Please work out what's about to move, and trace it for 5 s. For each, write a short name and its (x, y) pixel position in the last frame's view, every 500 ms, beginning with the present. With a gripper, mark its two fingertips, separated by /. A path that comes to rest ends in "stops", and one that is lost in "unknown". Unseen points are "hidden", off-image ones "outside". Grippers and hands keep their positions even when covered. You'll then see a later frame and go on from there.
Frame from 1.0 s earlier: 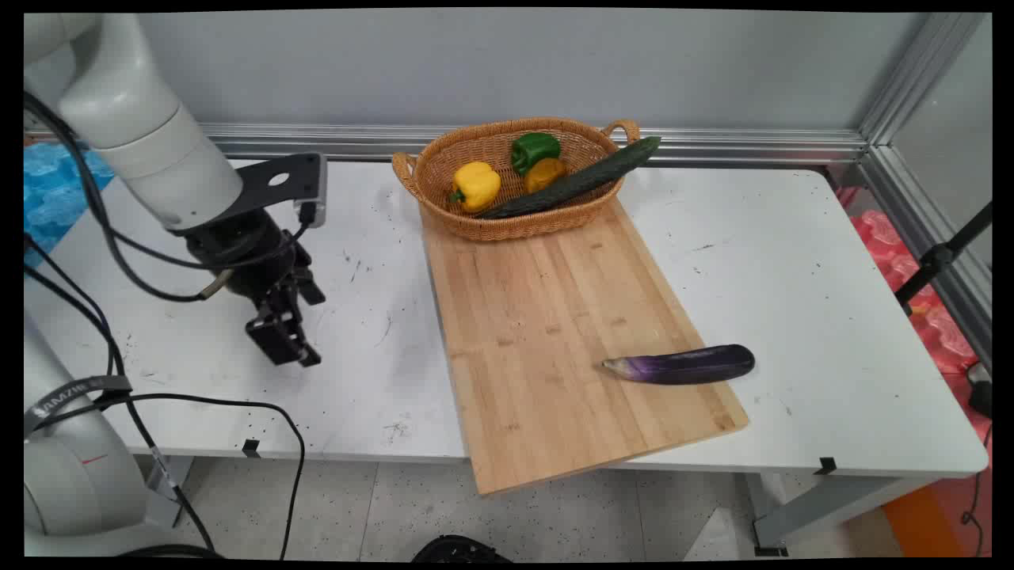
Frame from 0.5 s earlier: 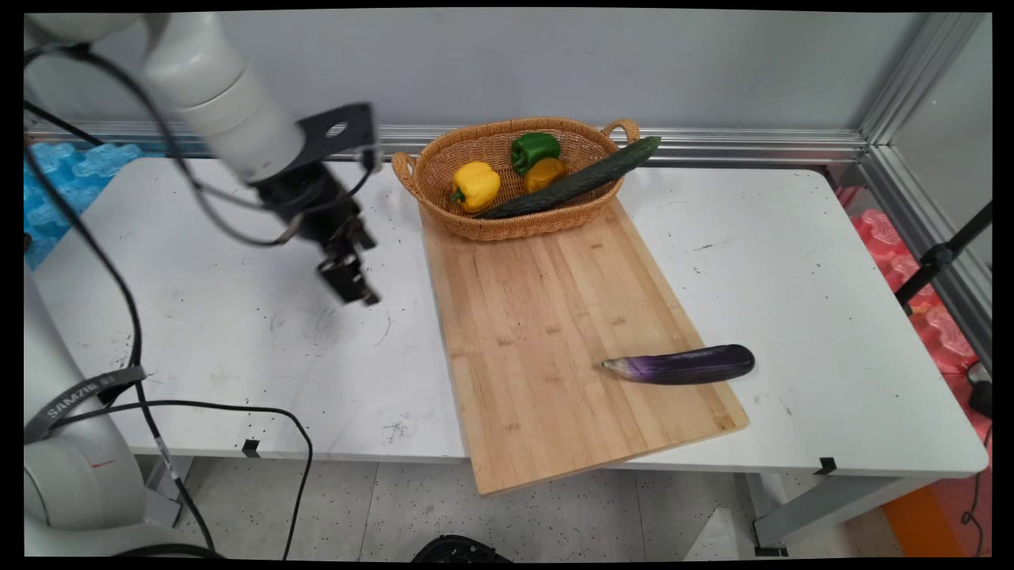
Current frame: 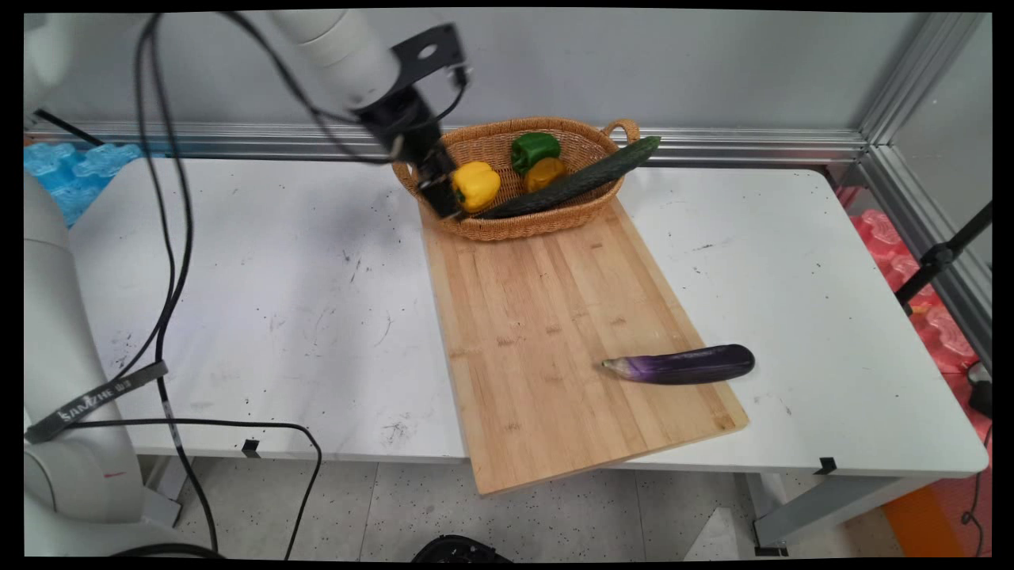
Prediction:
long green cucumber: (575, 182) (575, 182) (575, 182) (575, 182) (575, 182) (575, 182) (574, 179) (586, 159) (613, 150) (622, 193) (605, 241)
black robot gripper: (459, 218)/(453, 171) (516, 191)/(508, 147) (574, 163)/(562, 124) (581, 174)/(569, 136) (588, 184)/(576, 148) (594, 194)/(583, 163) (596, 187)/(588, 168) (609, 166)/(601, 147) (640, 160)/(631, 139) (660, 203)/(650, 178) (646, 252)/(637, 228)

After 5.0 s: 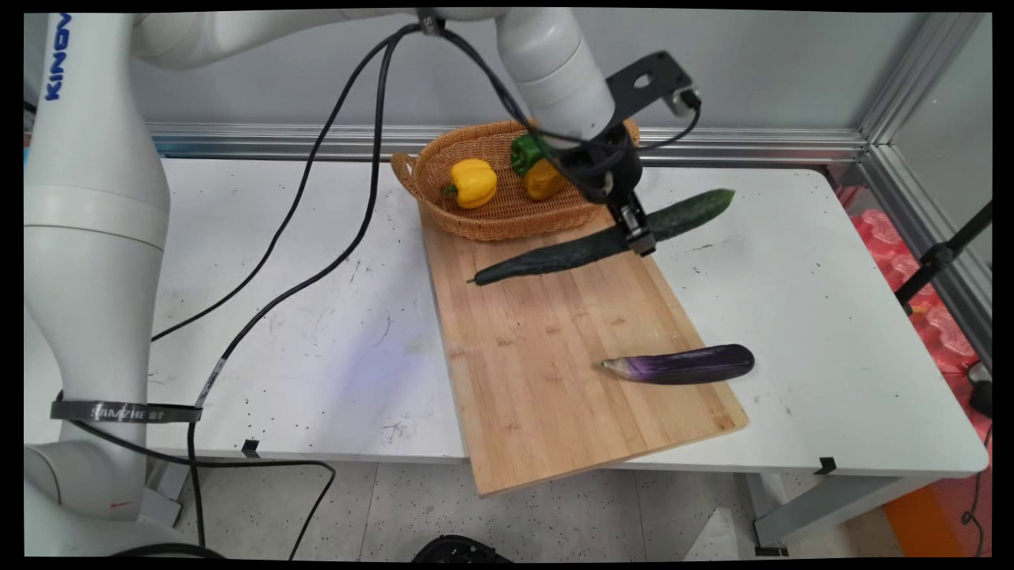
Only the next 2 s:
long green cucumber: (605, 241) (596, 266) (587, 292) (579, 314) (577, 325)
black robot gripper: (646, 252)/(637, 228) (638, 277)/(629, 252) (629, 302)/(621, 277) (622, 324)/(614, 298) (618, 334)/(610, 309)

